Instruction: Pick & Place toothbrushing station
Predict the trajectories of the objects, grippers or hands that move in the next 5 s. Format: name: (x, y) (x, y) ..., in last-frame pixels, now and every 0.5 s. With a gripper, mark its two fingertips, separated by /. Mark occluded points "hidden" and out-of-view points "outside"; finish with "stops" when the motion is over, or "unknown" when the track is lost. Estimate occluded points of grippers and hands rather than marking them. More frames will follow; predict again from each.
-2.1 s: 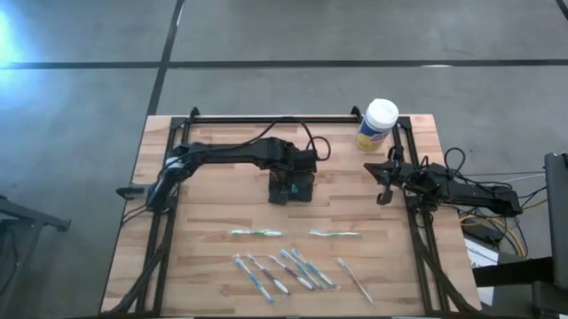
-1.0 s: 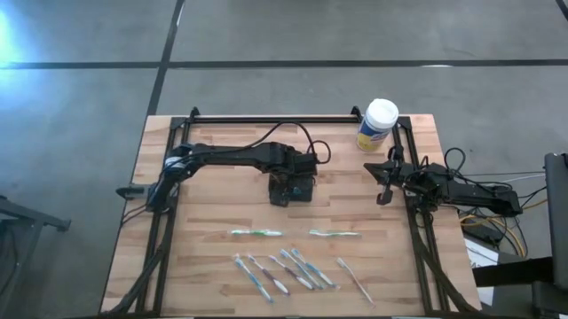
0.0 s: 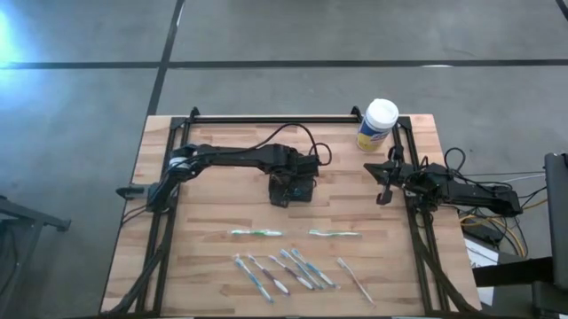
robot's left gripper: (293, 182)/(291, 187) (294, 181)/(291, 188) (294, 181)/(291, 188) (296, 178)/(293, 188) (289, 171)/(287, 182) (264, 160)/(264, 165) (229, 170)/(229, 171) (225, 178)/(225, 179) (226, 183)/(226, 183) stops
robot's right gripper: (364, 165)/(364, 165) (364, 165)/(364, 165) (363, 166)/(363, 166) (363, 166)/(363, 166) (363, 166)/(363, 166) (363, 166)/(363, 166) (365, 164)/(365, 164) (360, 167)/(360, 167) (352, 171)/(352, 171) (339, 192)/(340, 192) (327, 229)/(327, 218)

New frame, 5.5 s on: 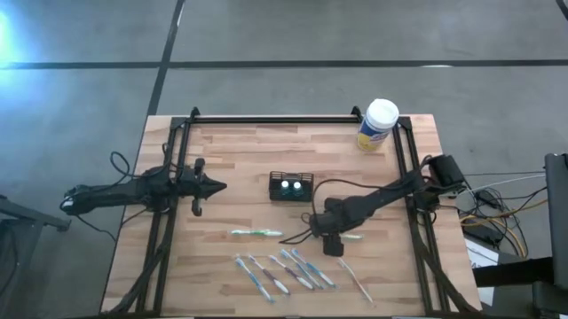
green and white toothbrush: (337, 234) (336, 230) (326, 224) (321, 200) (314, 171) (307, 167) (306, 174) stops
robot's right gripper: (325, 239)/(326, 227) (326, 233)/(326, 231) (313, 228)/(313, 228) (310, 198)/(309, 198) (309, 166)/(309, 166) (303, 164)/(303, 164) (302, 170)/(302, 169) (301, 172)/(301, 171) (300, 174)/(300, 173) (298, 177)/(300, 169) (306, 175)/(308, 166)

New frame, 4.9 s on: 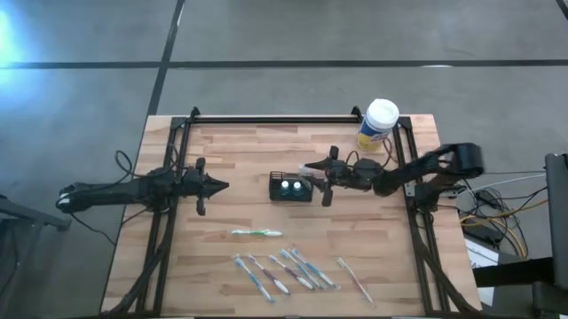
green and white toothbrush: (257, 232) (257, 232) (257, 232) (257, 232) (257, 232) (257, 232) (254, 234) (268, 212) (275, 195) (274, 186) (276, 185)
robot's left gripper: (228, 185)/(228, 186) (230, 190)/(230, 190) (231, 200)/(231, 200) (231, 216)/(231, 226) (238, 223)/(236, 239) (243, 227)/(240, 241) (239, 232)/(239, 232) (248, 204)/(247, 204) (255, 184)/(255, 184) (259, 177)/(259, 177) (259, 180)/(259, 180)
robot's right gripper: (302, 175)/(304, 166) (331, 180)/(331, 178) (335, 182)/(335, 182) (334, 182)/(334, 182) (334, 182)/(334, 182) (334, 182)/(334, 182) (334, 181)/(334, 181) (319, 189)/(318, 187) (299, 200)/(296, 185) (288, 200)/(287, 186) (285, 195)/(284, 186)

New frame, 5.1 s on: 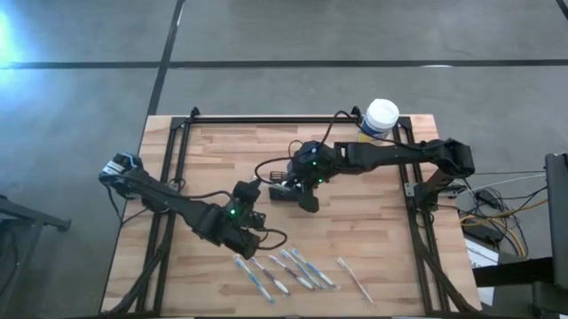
green and white toothbrush: (276, 185) (277, 184) (283, 180) (285, 179) (286, 178) (286, 178) (281, 177) (270, 175) (258, 172) (253, 173) (266, 173)
robot's left gripper: (259, 180)/(259, 180) (258, 179)/(257, 181) (239, 178)/(241, 189) (232, 178)/(237, 190) (251, 169)/(254, 184) (276, 166)/(278, 182) (284, 165)/(285, 176) (281, 171)/(281, 172) (257, 165)/(257, 167) (255, 168)/(255, 169) (272, 166)/(272, 167)
robot's right gripper: (285, 194)/(284, 188) (284, 190)/(284, 189) (287, 184)/(287, 183) (281, 180)/(281, 179) (281, 179)/(281, 178) (281, 177)/(281, 176) (281, 177)/(281, 176) (281, 178)/(281, 174) (294, 179)/(294, 169) (325, 176)/(325, 174) (336, 178)/(336, 178)

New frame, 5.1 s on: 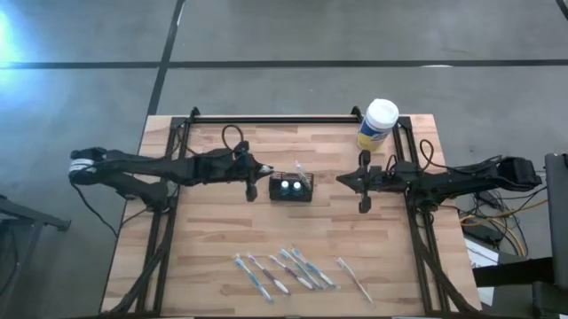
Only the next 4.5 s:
robot's left gripper: (273, 166)/(274, 168) (280, 170)/(280, 171) (282, 172)/(283, 174) (281, 169)/(283, 180) (257, 161)/(260, 177) (230, 172)/(230, 175) (227, 184)/(227, 184) (226, 187)/(226, 188) stops
robot's right gripper: (336, 178)/(336, 178) (336, 178)/(336, 178) (336, 178)/(336, 178) (336, 178)/(336, 178) (335, 178)/(335, 178) (336, 178)/(336, 178) (336, 178)/(336, 178) (335, 178)/(335, 178) (333, 183)/(333, 183) (347, 213)/(347, 212)

